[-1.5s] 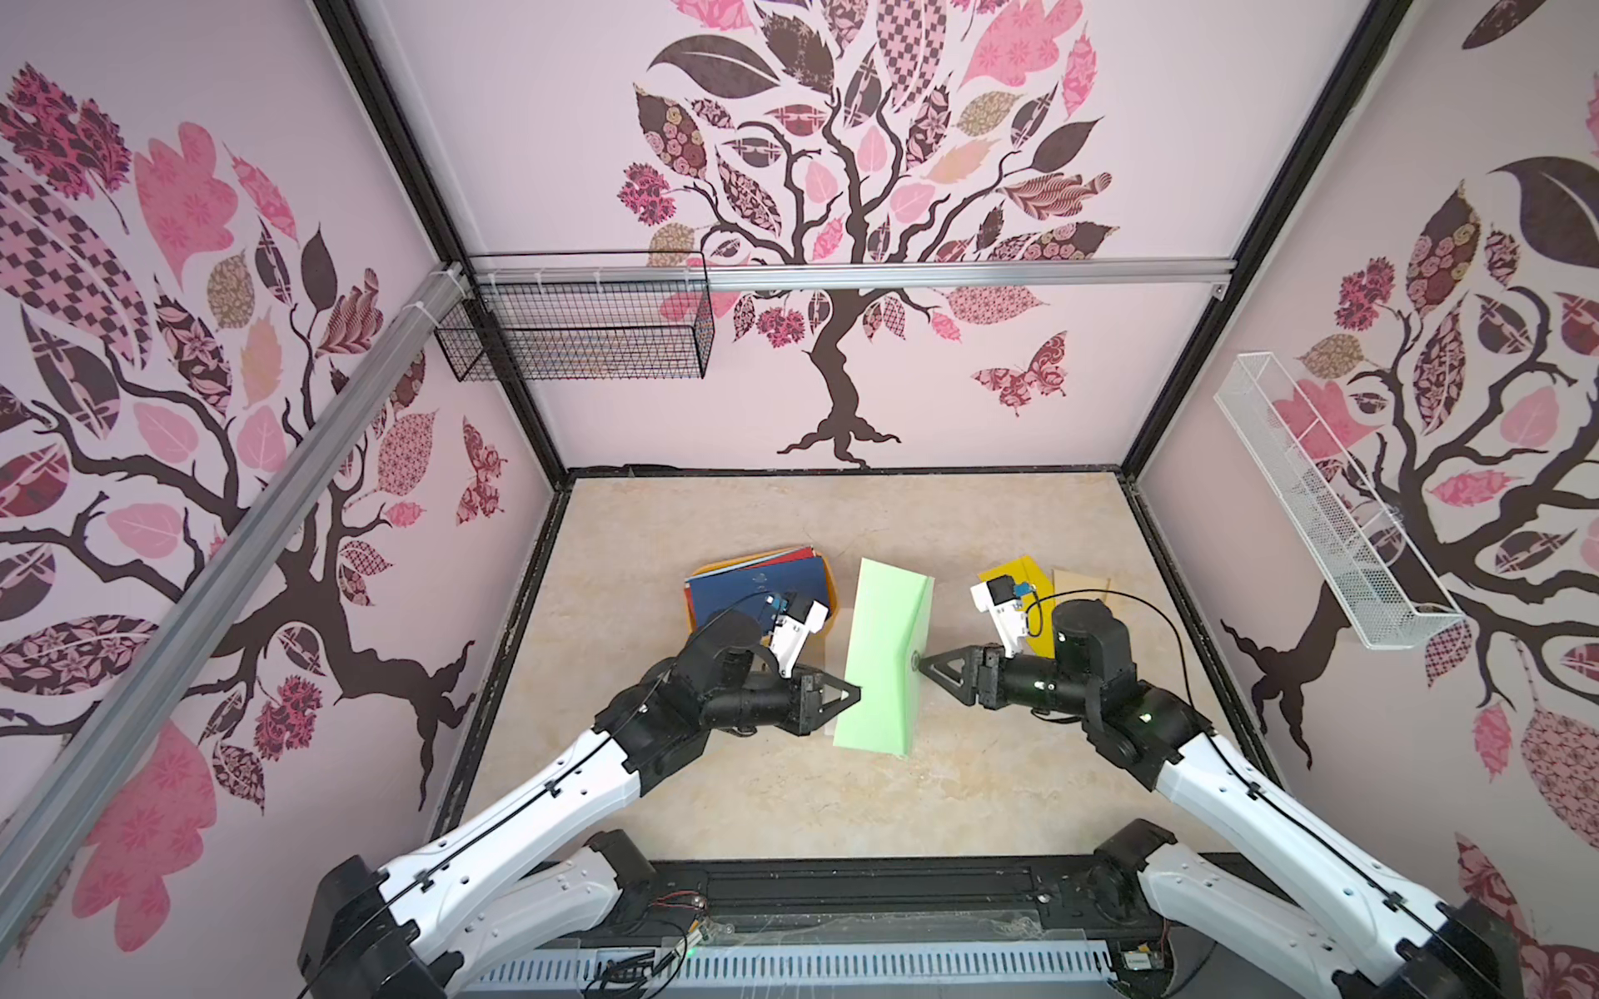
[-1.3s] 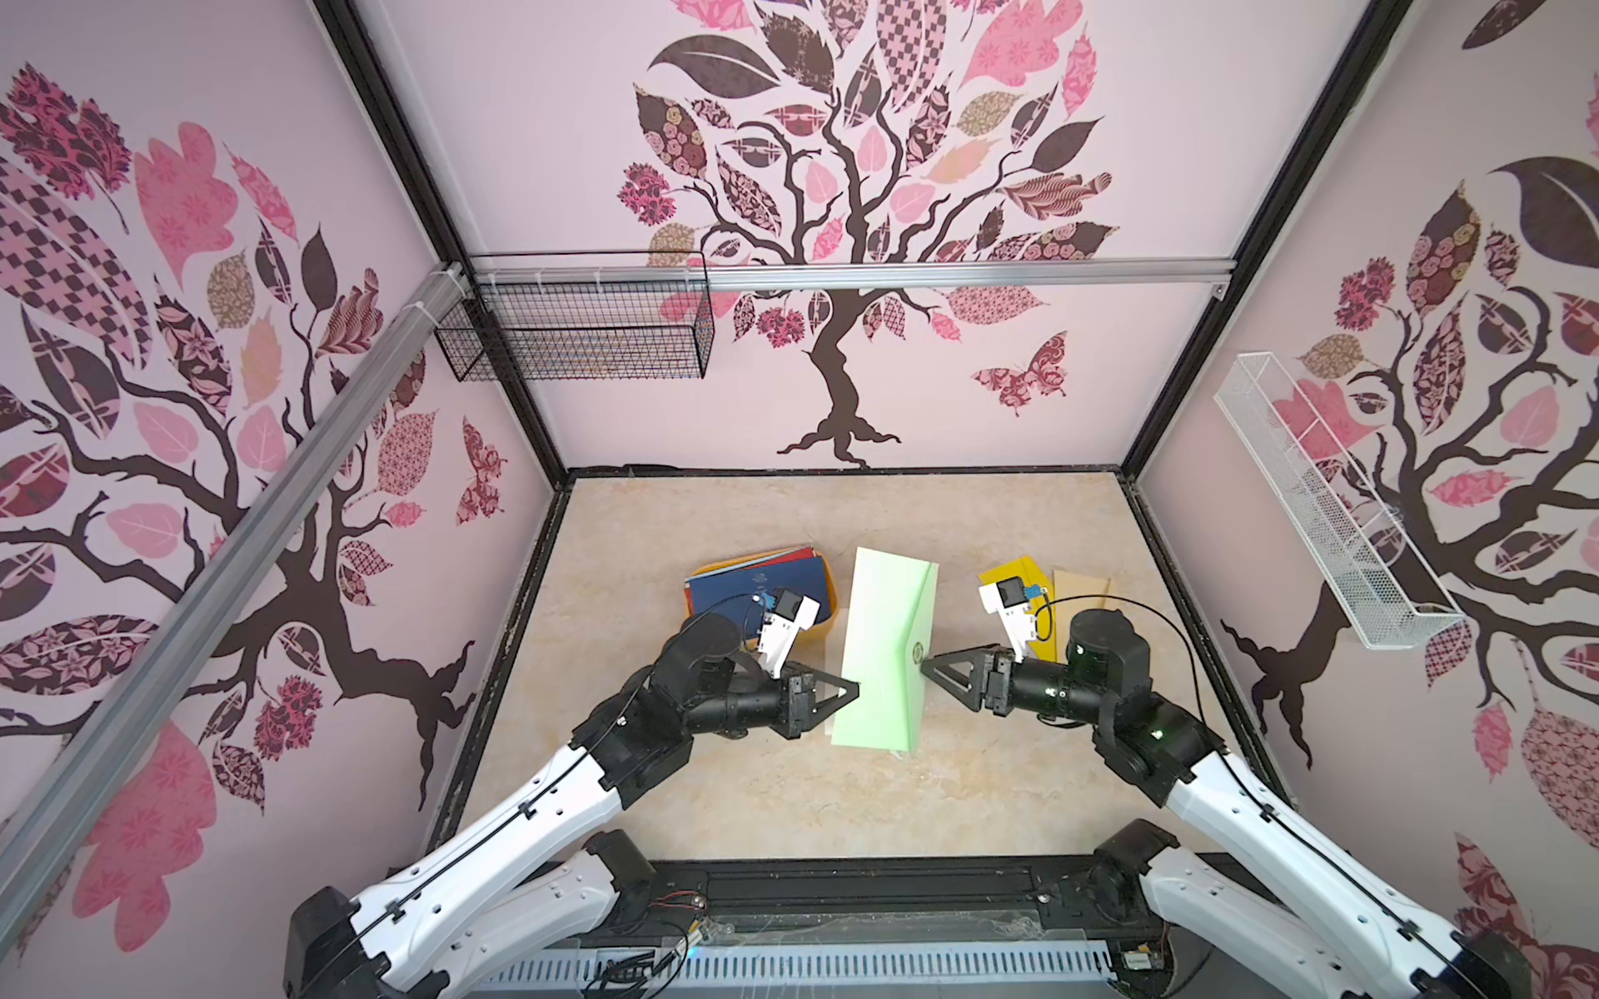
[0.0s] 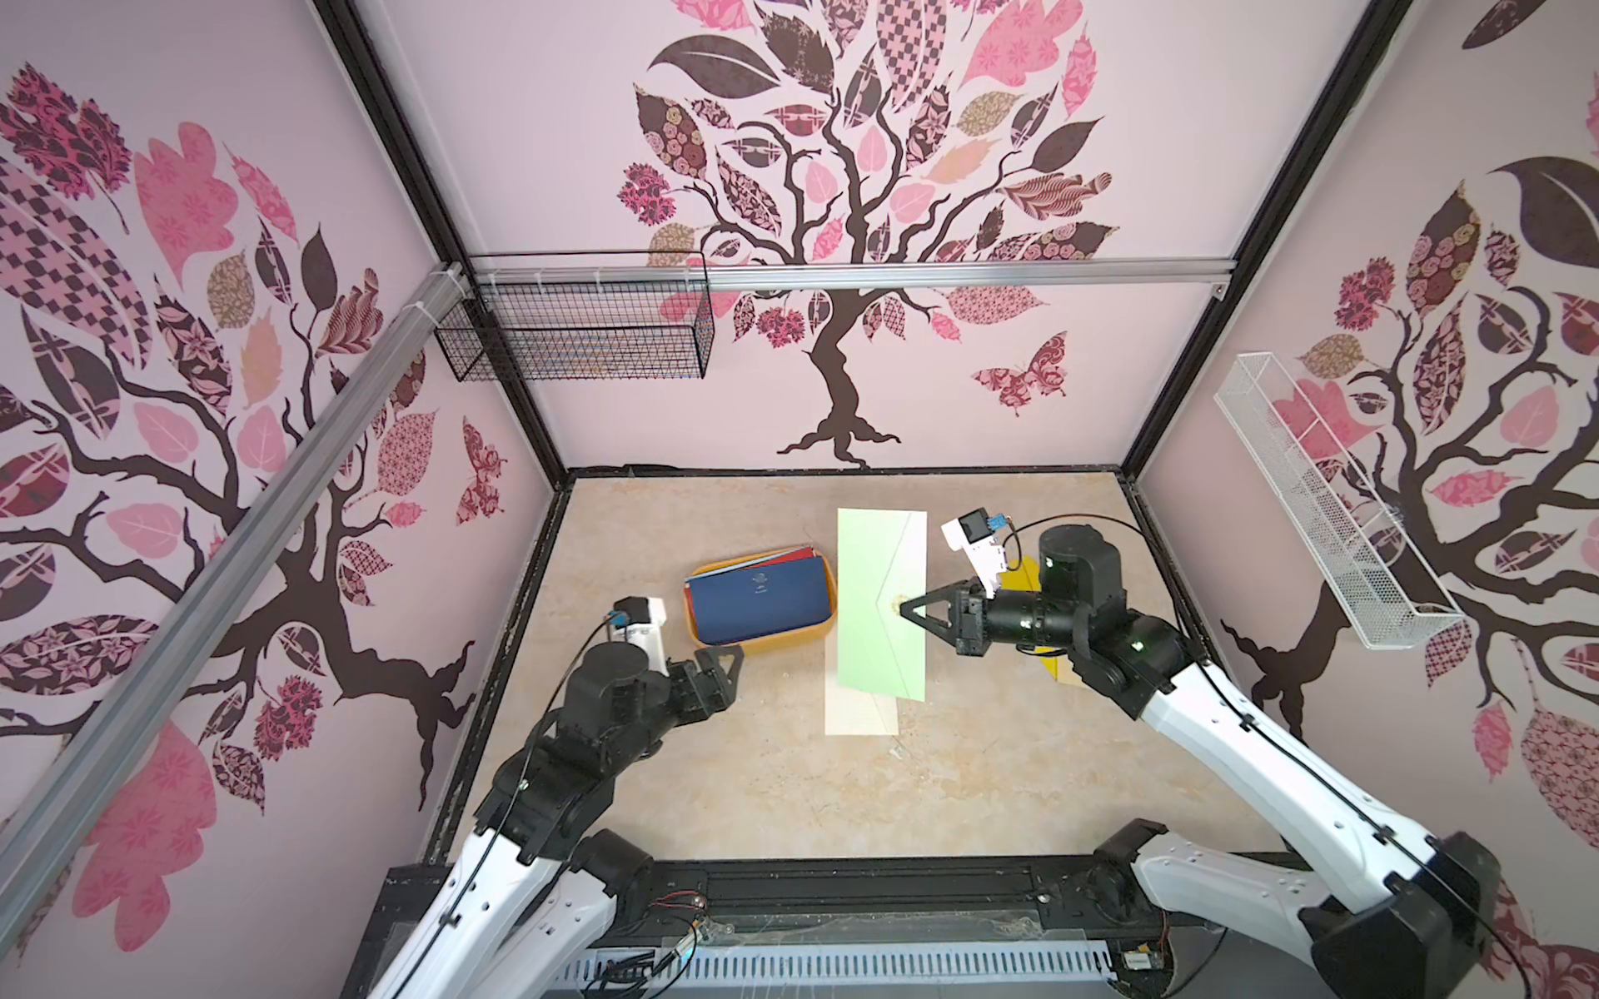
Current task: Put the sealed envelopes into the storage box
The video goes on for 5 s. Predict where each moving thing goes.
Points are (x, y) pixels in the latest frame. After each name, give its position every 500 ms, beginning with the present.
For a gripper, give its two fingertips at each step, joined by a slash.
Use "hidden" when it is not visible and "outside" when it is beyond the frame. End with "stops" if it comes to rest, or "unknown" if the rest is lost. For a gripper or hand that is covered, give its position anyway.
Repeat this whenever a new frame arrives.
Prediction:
light green envelope: (882, 604) (841, 595) (800, 587) (766, 584) (761, 605) (765, 618) (767, 622) (767, 622) (765, 613) (762, 602) (762, 601)
robot's left gripper: (695, 665)/(742, 652) (645, 656)/(700, 639) (620, 663)/(677, 647) (618, 659)/(675, 644) (618, 659)/(676, 644) (620, 659)/(677, 645) (621, 659)/(678, 645) (620, 658)/(677, 644) (620, 658)/(677, 645) (622, 658)/(678, 645) (648, 656)/(701, 648)
robot's right gripper: (900, 609)/(901, 608) (865, 553)/(866, 553) (808, 538)/(809, 537) (793, 581)/(793, 580) (789, 595)/(789, 594) (785, 598)/(783, 578) (770, 577)/(771, 557) (810, 597)/(811, 596) (800, 605)/(800, 604) (774, 563)/(775, 562) (804, 569)/(812, 566)

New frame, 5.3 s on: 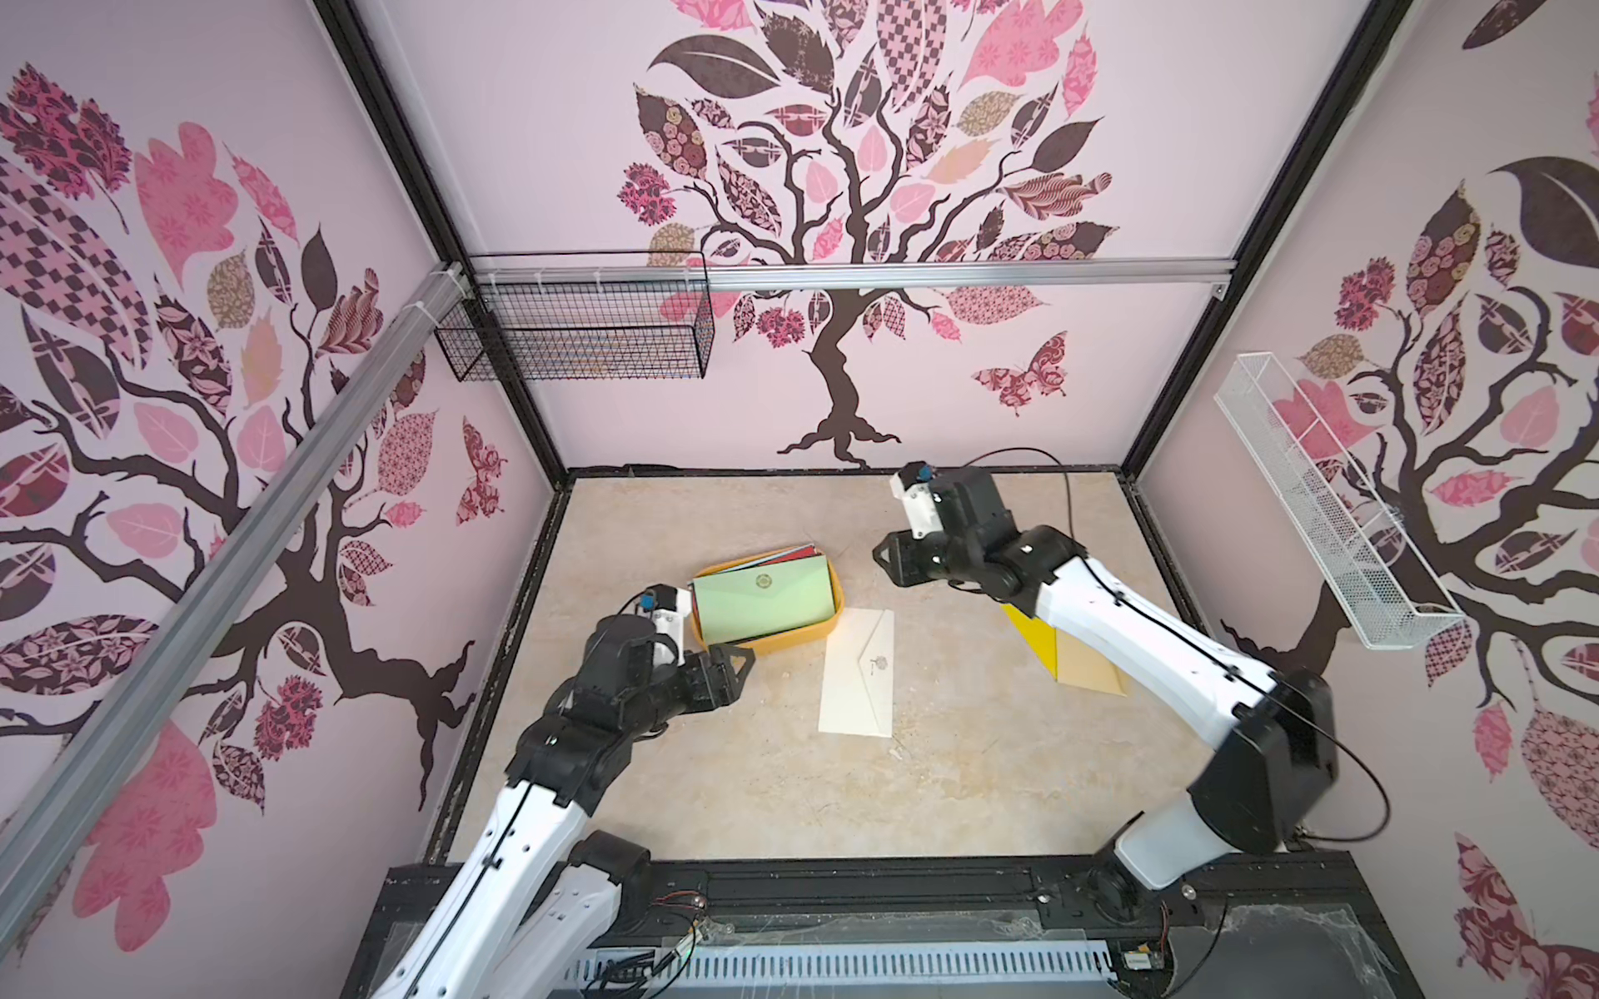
cream white envelope: (857, 672) (857, 672) (857, 672) (858, 672) (864, 669) (864, 669) (867, 667) (867, 665) (865, 664) (899, 669) (858, 585)
robot's left gripper: (716, 664)/(756, 658) (783, 707)/(818, 702) (803, 704)/(836, 700) (818, 706)/(849, 703) (830, 713)/(857, 712) (835, 715)/(862, 713) (837, 716)/(863, 714) (837, 716)/(864, 714) (837, 718)/(864, 716) (815, 702)/(848, 703) (708, 651)/(746, 647)
robot's right gripper: (873, 556)/(891, 552) (916, 673)/(938, 674) (898, 673)/(920, 678) (903, 663)/(924, 669) (911, 659)/(931, 668) (888, 656)/(903, 666) (886, 665)/(899, 678) (888, 672)/(896, 679) (882, 666)/(884, 668) (915, 669)/(916, 670) (893, 585)/(894, 584)

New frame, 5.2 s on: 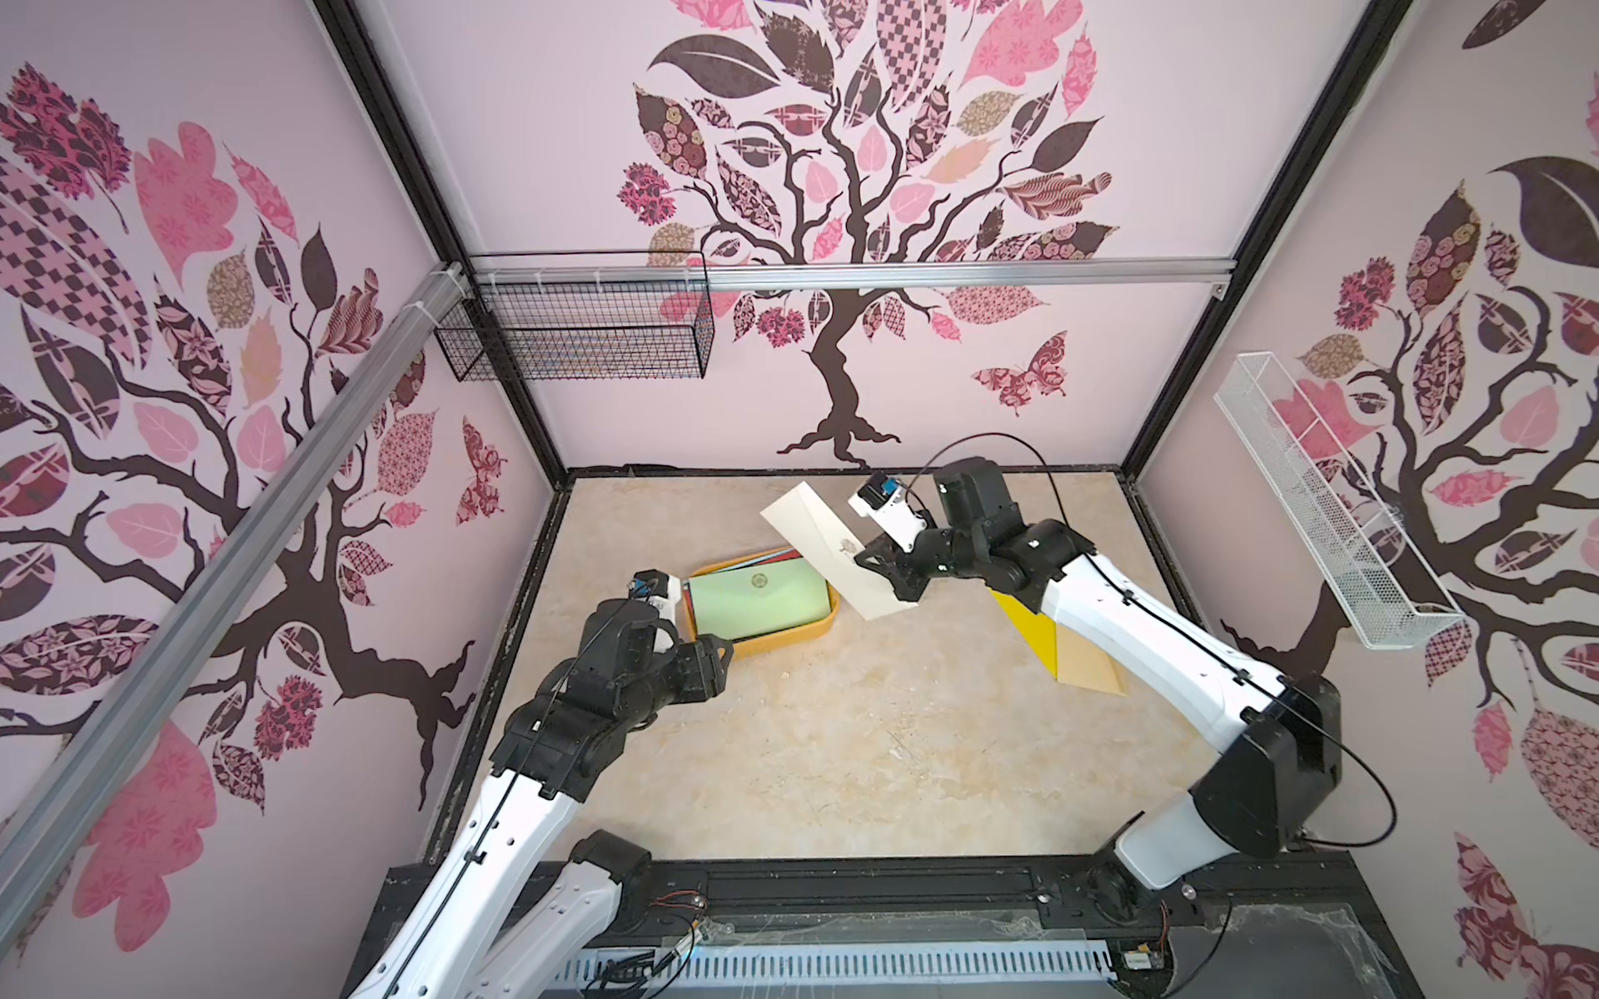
cream white envelope: (839, 549) (783, 547) (763, 587) (764, 608) stops
robot's right gripper: (857, 558)/(858, 557) (807, 546)/(807, 545) (786, 585)/(786, 583) (792, 595)/(792, 594) (789, 593)/(788, 571) (777, 564)/(781, 542) (794, 531)/(808, 516) (1033, 526)/(1053, 535) (1033, 578)/(1051, 587) (1042, 590)/(1064, 599) (1039, 601)/(1062, 610)

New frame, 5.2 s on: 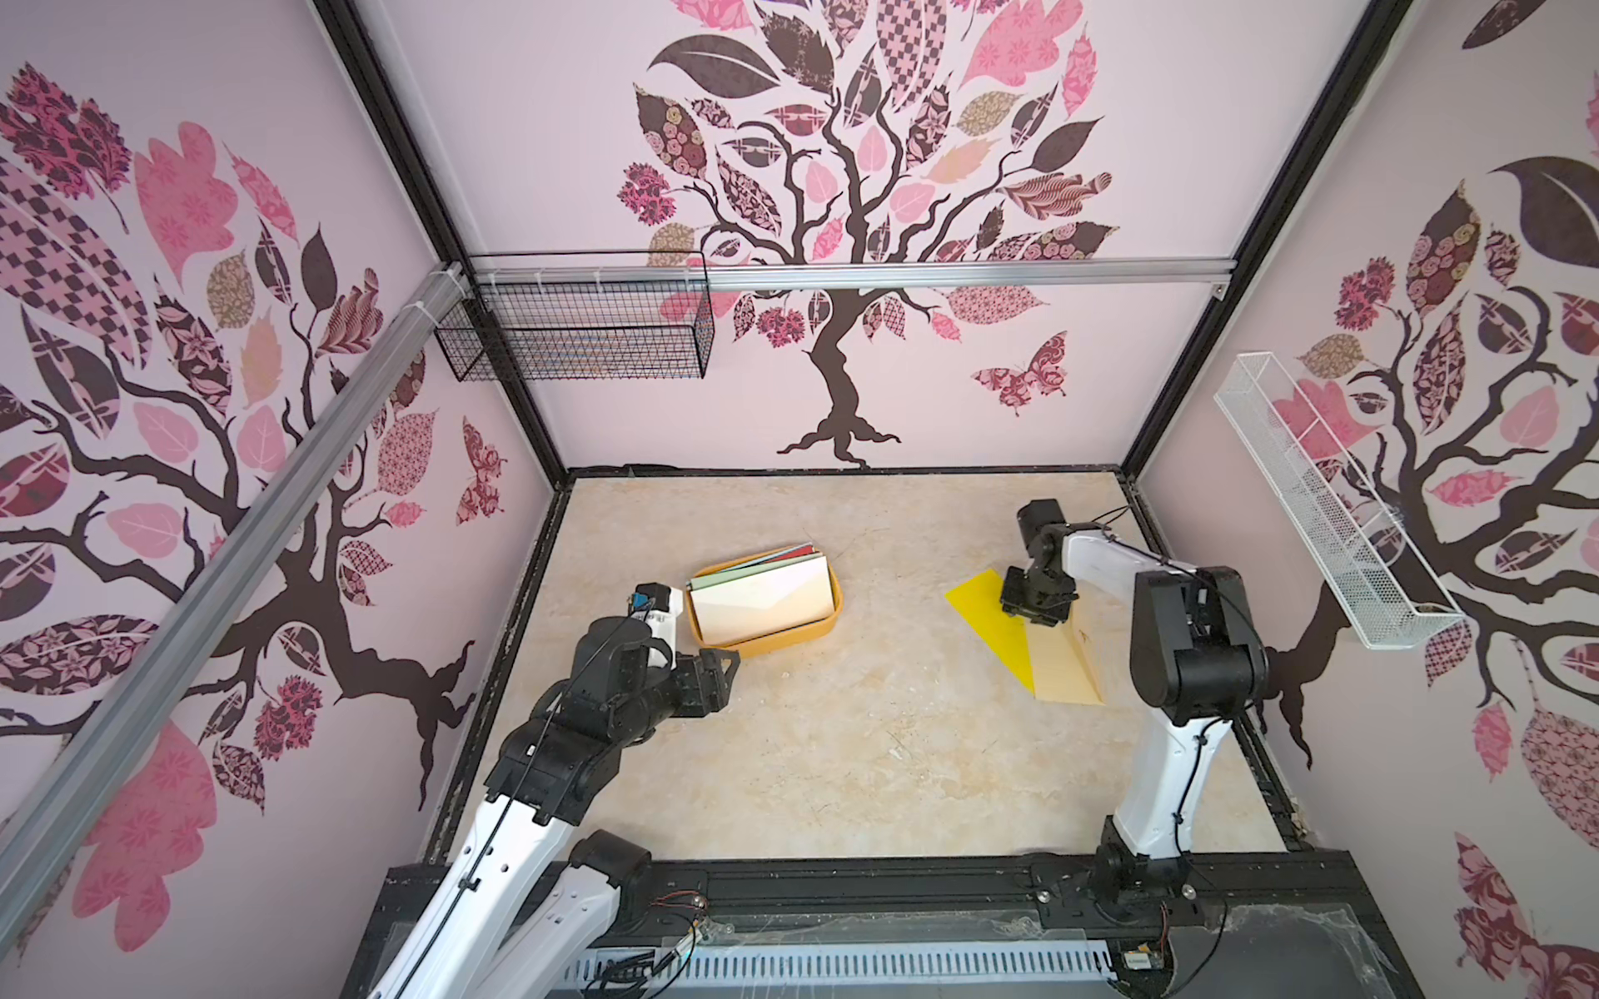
tan envelope: (1059, 642) (969, 729) (929, 749) (929, 749) (926, 751) (919, 752) (914, 751) (914, 749) (902, 721) (893, 692) (900, 691)
yellow envelope: (1012, 629) (917, 722) (877, 757) stops
robot's left gripper: (694, 659)/(738, 658) (697, 661)/(741, 660) (738, 697)/(774, 693) (827, 756)/(862, 757) (872, 763)/(902, 763) (886, 760)/(914, 759) (879, 758)/(906, 756) (895, 748)/(915, 747) (891, 743)/(892, 743) (873, 703)/(874, 703) (875, 708)/(876, 709)
robot's right gripper: (1007, 615)/(1030, 622) (910, 697)/(932, 700) (865, 700)/(892, 700) (967, 722)/(999, 730) (949, 736)/(976, 745) (939, 738)/(962, 749) (931, 745)/(951, 760) (928, 749)/(947, 764) (931, 738)/(950, 751) (926, 676)/(934, 680) (923, 674)/(924, 675)

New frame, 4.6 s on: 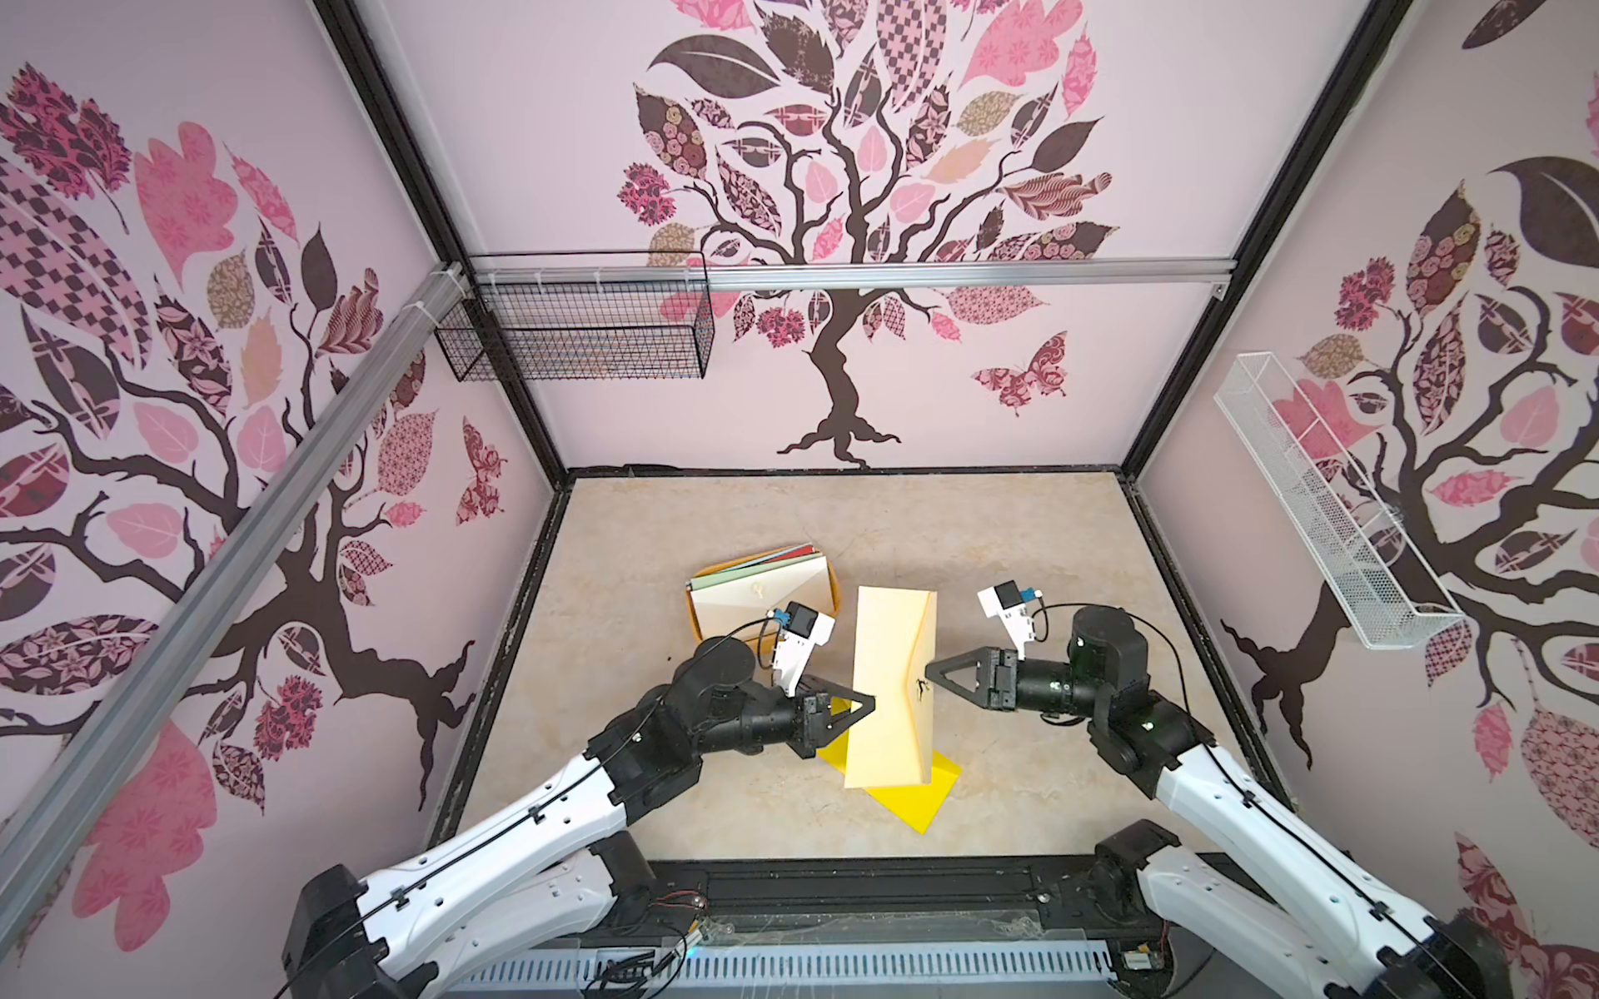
tan envelope: (892, 687) (902, 692) (897, 659) (880, 611) (833, 546) (784, 558) (769, 582) (767, 611) stops
robot's left gripper: (873, 705)/(874, 706) (876, 707)/(876, 708) (878, 701)/(879, 701) (740, 652)/(790, 655) (685, 659)/(743, 668) (722, 671)/(773, 693) (731, 671)/(781, 695) (730, 671)/(779, 695) (731, 671)/(780, 695) (726, 670)/(775, 693) (707, 663)/(758, 684)
robot's right gripper: (926, 671)/(932, 674) (927, 678)/(927, 677) (932, 689)/(932, 689) (915, 625)/(915, 624) (839, 541)/(839, 540) (806, 552)/(806, 551) (798, 575)/(798, 574) (793, 591)/(793, 590) (788, 586)/(786, 567) (786, 577)/(786, 576) (808, 627)/(808, 626)

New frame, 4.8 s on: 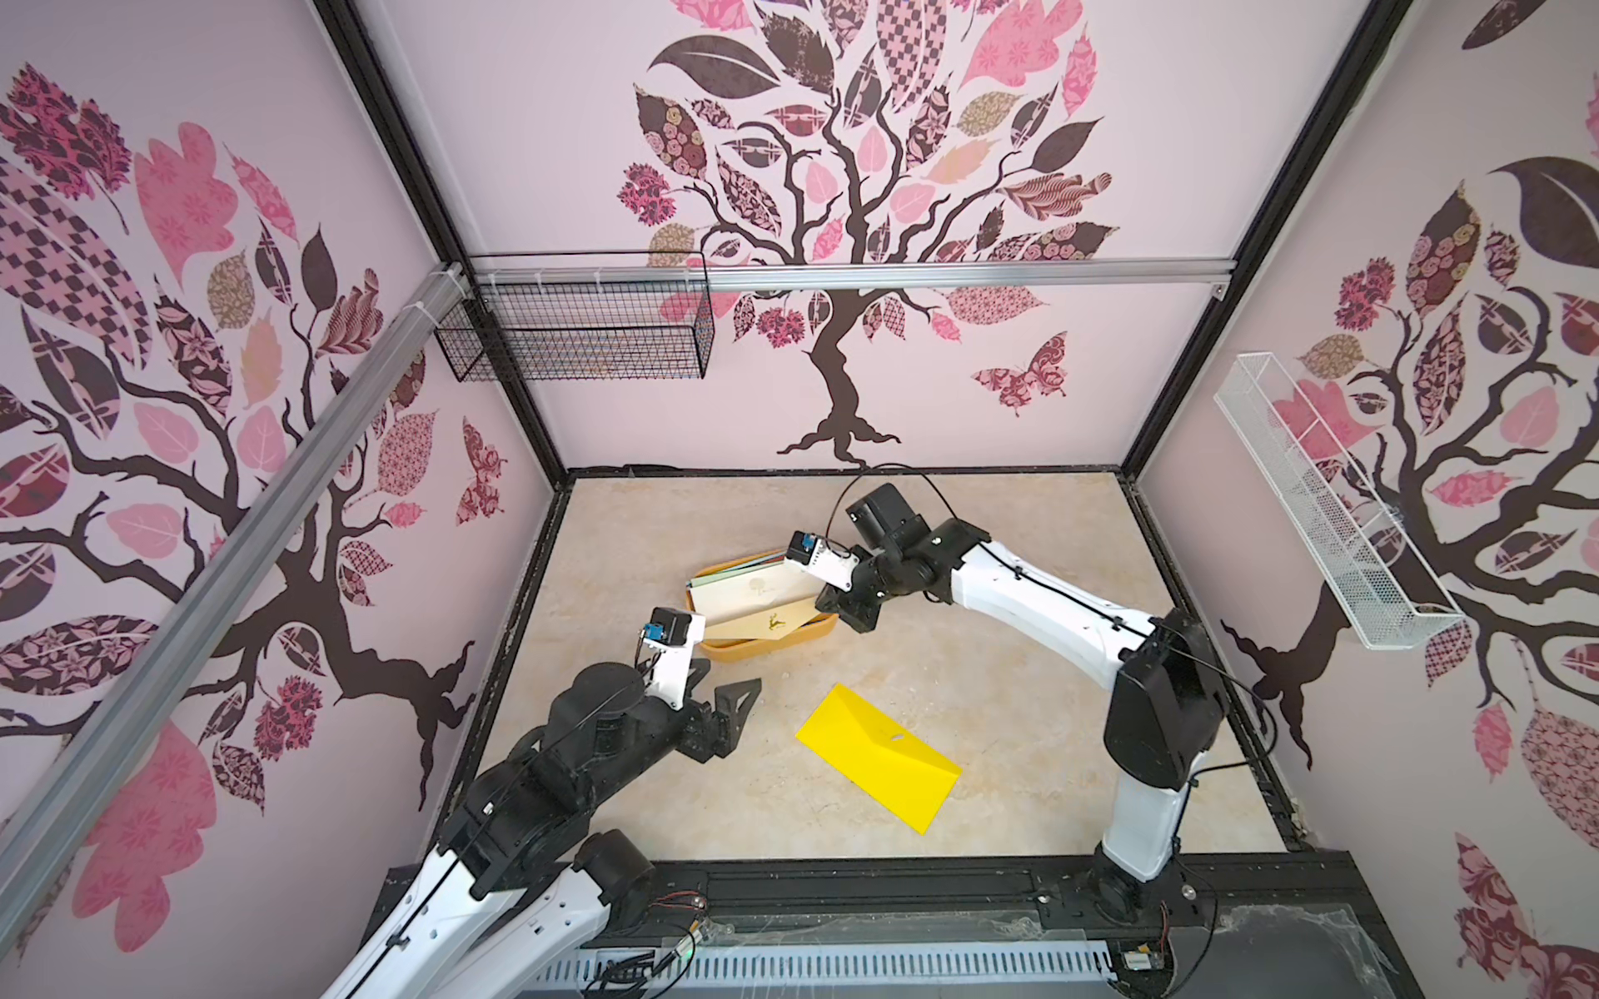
robot's left gripper: (711, 664)/(761, 685) (707, 664)/(757, 684) (707, 664)/(758, 684) (710, 664)/(760, 684) (724, 695)/(771, 700) (796, 753)/(834, 748) (831, 760)/(864, 754) (815, 779)/(848, 772) (829, 774)/(858, 769) (828, 775)/(853, 770) (831, 775)/(844, 772)
robot's right gripper: (817, 608)/(817, 607) (782, 615)/(782, 614) (760, 584)/(760, 583) (767, 595)/(768, 594) (808, 554)/(812, 551) (893, 664)/(905, 661) (910, 730)/(917, 731) (898, 738)/(913, 740) (883, 746)/(896, 751) (897, 737)/(913, 737) (883, 747)/(902, 744)

